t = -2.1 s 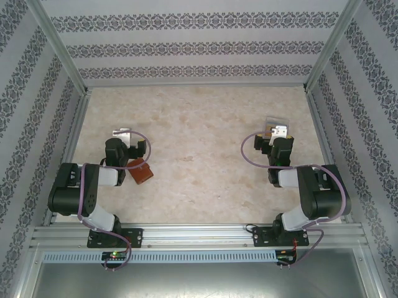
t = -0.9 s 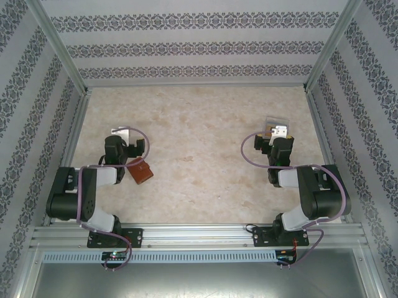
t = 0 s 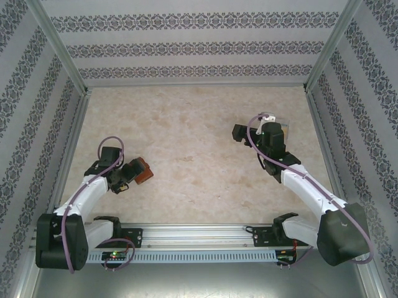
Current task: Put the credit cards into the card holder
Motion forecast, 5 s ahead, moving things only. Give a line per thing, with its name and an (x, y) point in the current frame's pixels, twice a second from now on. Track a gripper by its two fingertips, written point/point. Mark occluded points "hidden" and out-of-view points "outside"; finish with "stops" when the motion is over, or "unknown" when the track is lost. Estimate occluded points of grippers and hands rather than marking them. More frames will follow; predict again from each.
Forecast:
brown leather card holder: (140, 171) (155, 163) hidden hidden (164, 155) (169, 144) (176, 130) (183, 119) (189, 117) (188, 122) (188, 136)
robot's left gripper: (125, 184)/(141, 170) (147, 171)/(157, 167) (176, 160)/(182, 159) (145, 158)/(153, 154) (152, 161)/(154, 160) (152, 159)/(157, 156) (151, 145)/(160, 137) (169, 129)/(173, 120) (185, 113)/(185, 112) (183, 117)/(185, 117) (189, 132)/(191, 132)
robot's right gripper: (238, 126)/(258, 130) (242, 125)/(261, 130) (236, 137)/(255, 141) (187, 141)/(199, 140) (172, 152)/(180, 153) (173, 152)/(173, 152) (186, 142)/(186, 142) (189, 124)/(189, 124) (192, 122)/(194, 125) (202, 142)/(209, 143) (193, 149)/(201, 141)

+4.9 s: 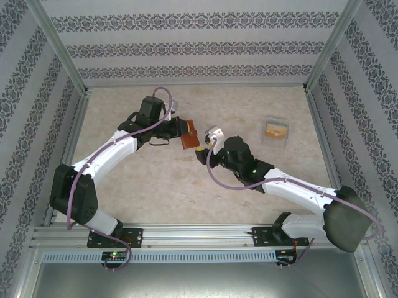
brown leather card holder: (189, 135) (186, 140) (184, 139) (189, 141) (193, 145) (196, 148) (199, 150) (201, 151) (203, 156) (209, 160) (205, 158)
robot's left gripper: (187, 130)/(189, 129) (186, 137)/(188, 137) (184, 135)/(186, 135) (186, 134)/(187, 134) (190, 139)/(192, 138) (196, 148)/(197, 147) (201, 146)/(202, 145) (201, 146)/(202, 146) (196, 150)/(202, 148) (195, 154)/(202, 152) (196, 155)/(204, 152)
robot's right gripper: (197, 149)/(206, 142) (186, 149)/(192, 140) (185, 143)/(189, 137) (194, 139)/(194, 139) (229, 133)/(229, 133) (219, 141)/(229, 140) (211, 150)/(217, 151) (212, 150)/(212, 150) (216, 153)/(216, 153) (220, 158)/(220, 158) (216, 153)/(217, 153)

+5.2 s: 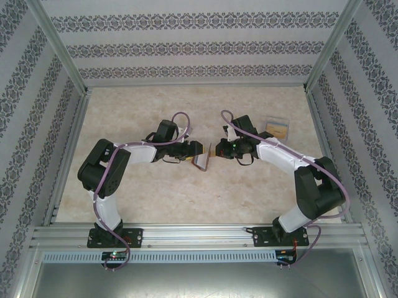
robot's left gripper: (197, 154)/(204, 152) (201, 153)/(205, 152) (204, 153)/(208, 151) (203, 153)/(210, 150) (205, 152)/(212, 151) (202, 155)/(210, 154) (200, 153)/(210, 152) (201, 154)/(210, 153) (202, 155)/(211, 153) (204, 155)/(209, 154) (203, 156)/(208, 155)

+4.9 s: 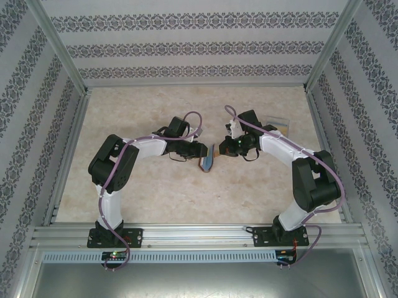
brown leather card holder: (207, 158) (211, 161) (211, 161) (210, 162) (209, 162) (207, 162) (205, 161) (203, 162) (201, 162) stops
robot's left gripper: (203, 156)/(208, 155) (203, 157)/(208, 156) (203, 157)/(208, 156) (201, 159)/(209, 157) (190, 155)/(198, 151) (183, 147)/(190, 144) (177, 157)/(184, 154) (161, 156)/(171, 152) (156, 158)/(167, 154) (156, 160)/(167, 156) (152, 159)/(163, 154)
robot's right gripper: (220, 153)/(220, 153) (229, 154)/(237, 155) (216, 155)/(222, 155) (212, 159)/(219, 160) (208, 159)/(216, 160) (207, 158)/(217, 159) (200, 161)/(211, 161) (198, 163)/(213, 159) (195, 159)/(209, 157) (192, 164)/(207, 162) (192, 163)/(208, 160)

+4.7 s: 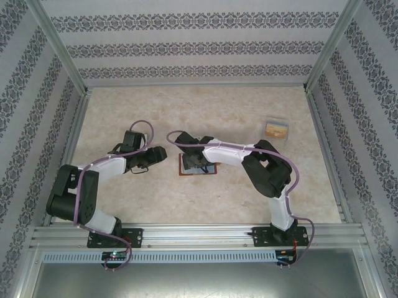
robot's left gripper: (154, 160)/(165, 155) (153, 159)/(164, 154) (158, 153)/(169, 150) (158, 152)/(170, 149) (159, 153)/(170, 149) (160, 154)/(171, 150) (161, 157)/(172, 153) (162, 158)/(173, 154) (162, 159)/(174, 155) (163, 159)/(174, 155) (171, 158)/(176, 156)
robot's right gripper: (191, 163)/(206, 161) (191, 160)/(210, 156) (204, 149)/(221, 148) (192, 157)/(205, 160) (199, 156)/(215, 159) (199, 159)/(212, 164) (201, 161)/(214, 165) (199, 161)/(212, 165) (199, 162)/(209, 165) (194, 160)/(204, 163) (187, 156)/(196, 160)

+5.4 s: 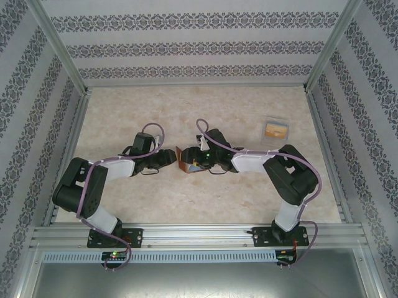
brown leather card holder: (192, 160) (187, 161) (182, 161) (182, 161) (184, 161) (189, 160) stops
robot's left gripper: (170, 160)/(176, 158) (151, 156)/(159, 151) (157, 148)/(164, 143) (173, 147)/(174, 147) (173, 160)/(174, 159) (179, 161)/(181, 159) (179, 160)/(182, 158) stops
robot's right gripper: (181, 159)/(190, 162) (172, 164)/(181, 165) (173, 167)/(178, 167) (177, 166)/(178, 167) (178, 163)/(182, 165) (214, 132)/(221, 135) (267, 126)/(285, 138) (276, 124)/(288, 139) (260, 136)/(270, 138) (259, 134)/(268, 134) (260, 132)/(260, 132)

